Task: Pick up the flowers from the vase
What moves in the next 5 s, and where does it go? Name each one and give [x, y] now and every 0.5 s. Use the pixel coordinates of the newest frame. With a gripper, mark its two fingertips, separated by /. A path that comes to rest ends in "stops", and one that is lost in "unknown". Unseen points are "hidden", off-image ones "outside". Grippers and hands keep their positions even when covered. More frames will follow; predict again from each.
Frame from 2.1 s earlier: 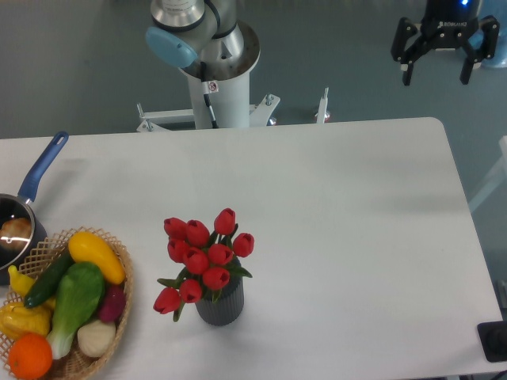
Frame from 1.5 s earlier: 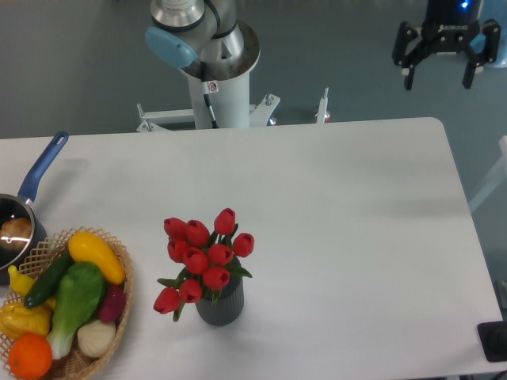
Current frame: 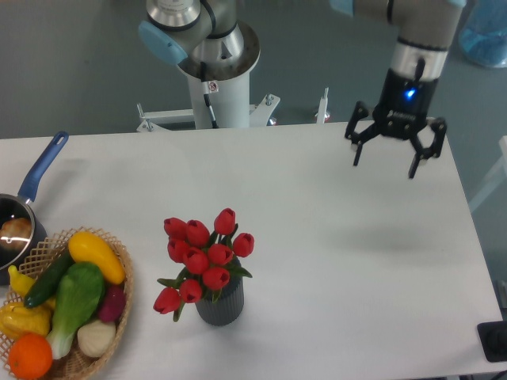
gripper: [406, 176]/[356, 165] [374, 206]/[326, 186] [343, 224]/[297, 199] [307, 240]/[264, 209] [271, 253]/[233, 219] [261, 255]/[224, 219] [257, 258]/[220, 223] [252, 264]/[217, 228] [250, 273]/[215, 236] [244, 277]/[209, 239] [235, 281]/[202, 243]

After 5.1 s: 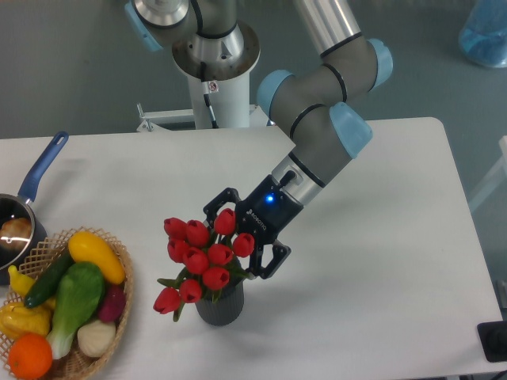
red tulip bouquet: [205, 262] [205, 262] [205, 262] [206, 264] [205, 263] [204, 260] [215, 251] [221, 246] [219, 235] [216, 219] [225, 203]
gripper: [234, 282]/[201, 243] [228, 286]/[196, 245] [222, 286]/[194, 250] [214, 282]/[198, 261] [211, 279]/[196, 260] [209, 276]/[194, 256] [225, 270]/[209, 251] [228, 265]/[210, 246] [226, 256]/[207, 237] [221, 245]/[201, 224] [217, 229]/[197, 208]

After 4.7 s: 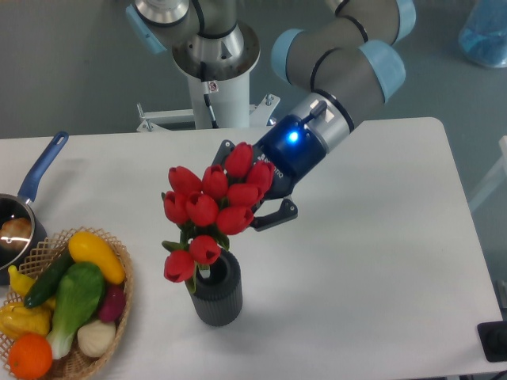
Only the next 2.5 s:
red tulip bouquet: [214, 211] [234, 196] [254, 180] [353, 156] [441, 133] [467, 126]
gripper: [218, 237]/[198, 216] [222, 226]/[201, 204] [251, 216]/[228, 195] [353, 186]/[325, 170] [450, 151]/[422, 141] [466, 144]/[437, 136]

